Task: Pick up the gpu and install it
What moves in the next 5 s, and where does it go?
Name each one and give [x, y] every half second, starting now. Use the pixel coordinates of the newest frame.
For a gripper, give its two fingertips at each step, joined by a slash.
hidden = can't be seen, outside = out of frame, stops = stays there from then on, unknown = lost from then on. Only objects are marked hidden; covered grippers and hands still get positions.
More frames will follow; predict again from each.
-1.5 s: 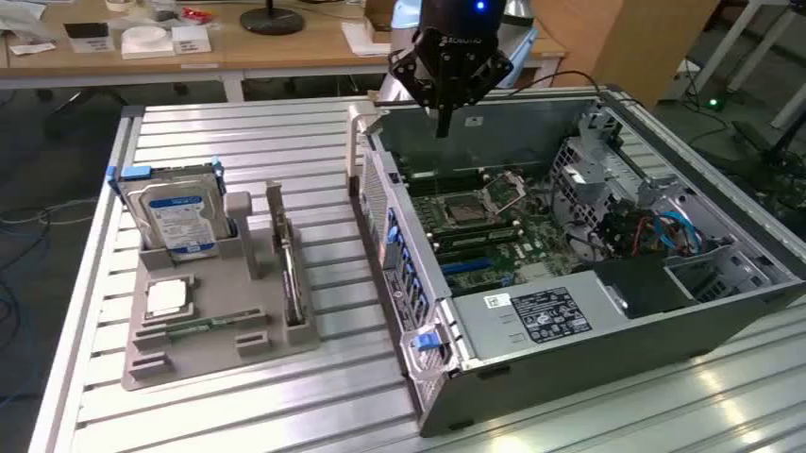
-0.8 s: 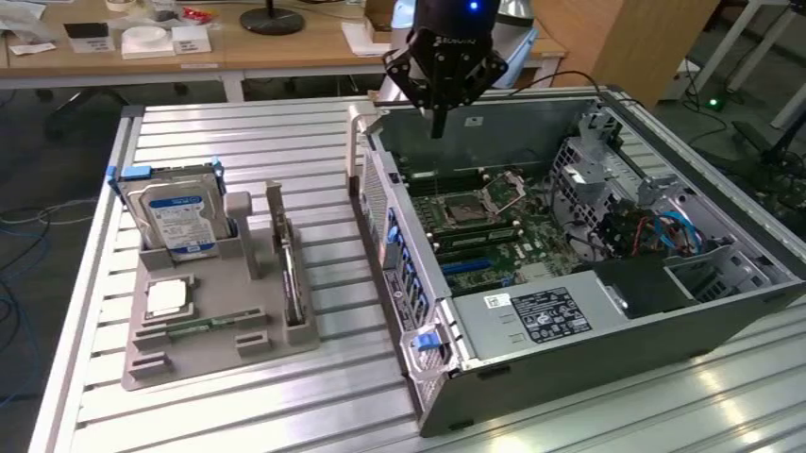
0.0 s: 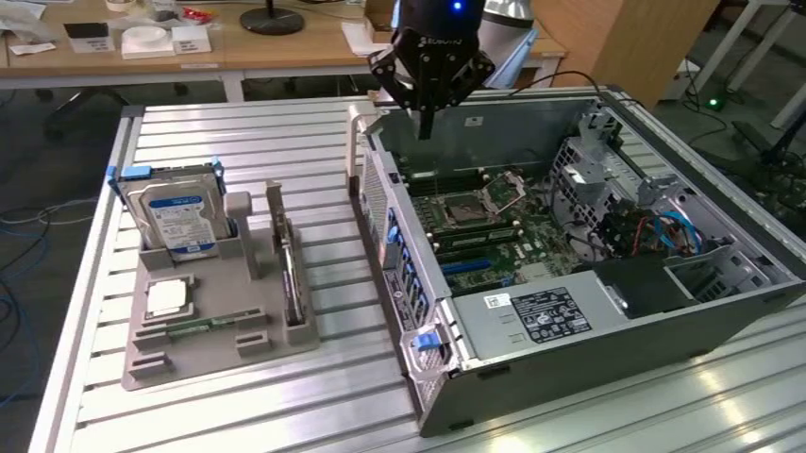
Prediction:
gripper: [420, 136]/[420, 136] [415, 137]/[415, 137] [409, 137]/[408, 137] [402, 138]/[402, 138] [395, 139]/[394, 139] [388, 140]/[388, 140] [382, 140]/[381, 141] [375, 141]/[375, 141] [368, 142]/[368, 142] [361, 143]/[360, 143] [353, 144]/[353, 144]

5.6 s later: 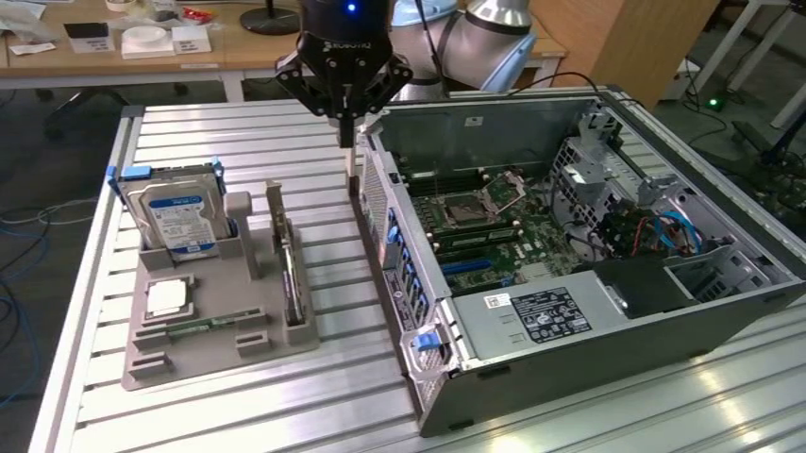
gripper: [344, 145]/[343, 145] [336, 145]/[336, 146] [328, 146]/[328, 146] [320, 147]/[320, 147] [312, 148]/[311, 148] [303, 149]/[302, 149] [297, 150]/[296, 150] [291, 150]/[291, 150] [285, 152]/[285, 152] [279, 154]/[278, 154] [273, 157]/[272, 158]

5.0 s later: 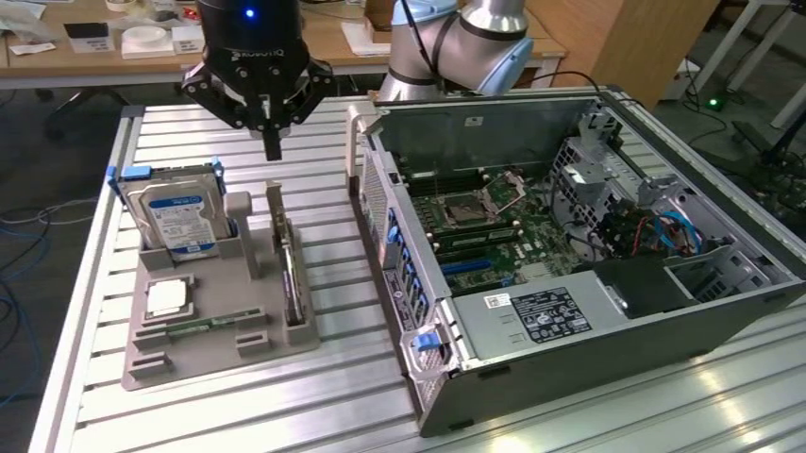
gripper: [273, 157]/[272, 158] [262, 168]/[261, 168] [262, 168]/[261, 168] [262, 168]/[261, 168] [262, 168]/[261, 168] [269, 168]/[253, 169] [281, 165]/[240, 169] [289, 164]/[231, 170] [292, 171]/[230, 177] [293, 179]/[232, 185] [294, 186]/[233, 193]

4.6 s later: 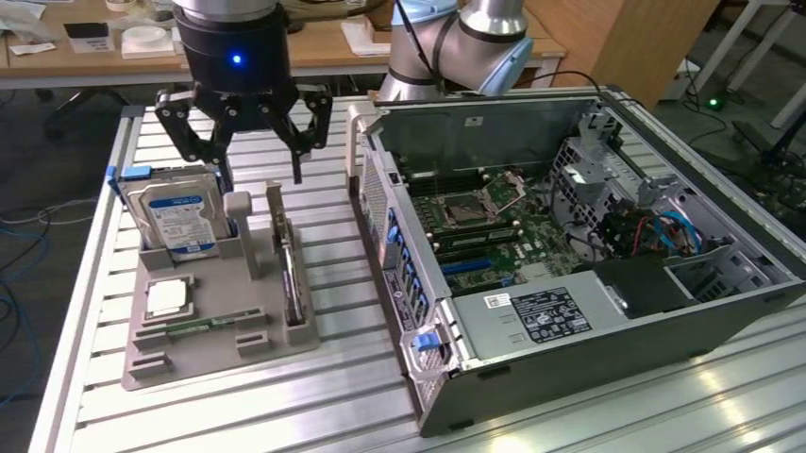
gripper: [293, 180]/[232, 187] [294, 188]/[234, 195] [295, 196]/[235, 203] [296, 201]/[236, 208] [296, 207]/[238, 214] [297, 212]/[239, 219] [297, 216]/[240, 224] [298, 220]/[241, 228] [298, 224]/[242, 232] [298, 228]/[243, 236] [299, 232]/[244, 240]

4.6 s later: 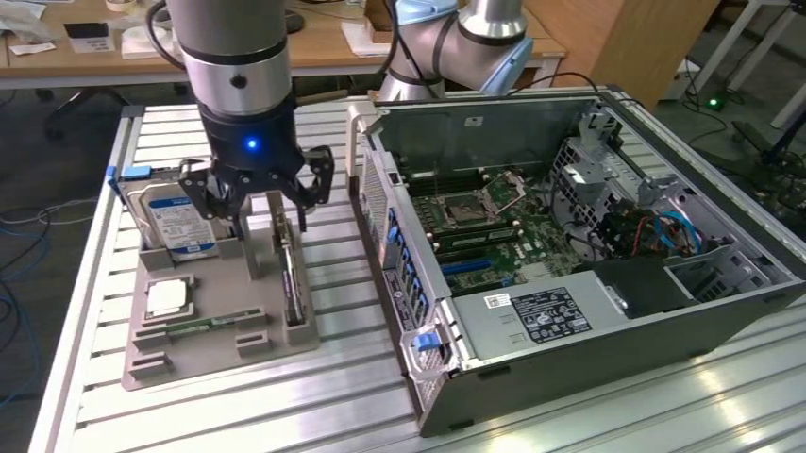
gripper: [298, 229]/[243, 236] [299, 233]/[244, 241] [300, 240]/[245, 248] [300, 245]/[247, 253] [301, 250]/[248, 258] [302, 255]/[250, 263] [303, 259]/[252, 268] [306, 263]/[255, 271] [308, 265]/[257, 274] [308, 270]/[258, 278] [309, 274]/[259, 283]

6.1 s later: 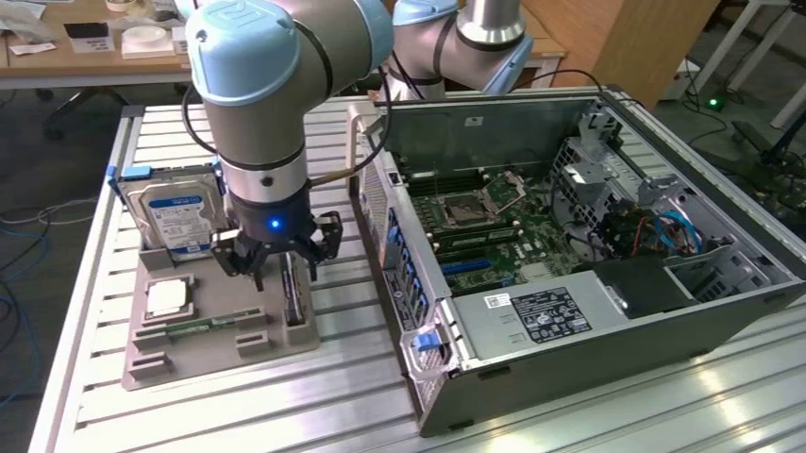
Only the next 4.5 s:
gripper: [310, 279]/[261, 287] [309, 279]/[262, 287] [304, 281]/[267, 287] [303, 282]/[272, 288] [303, 282]/[272, 288] [301, 283]/[277, 287] stops

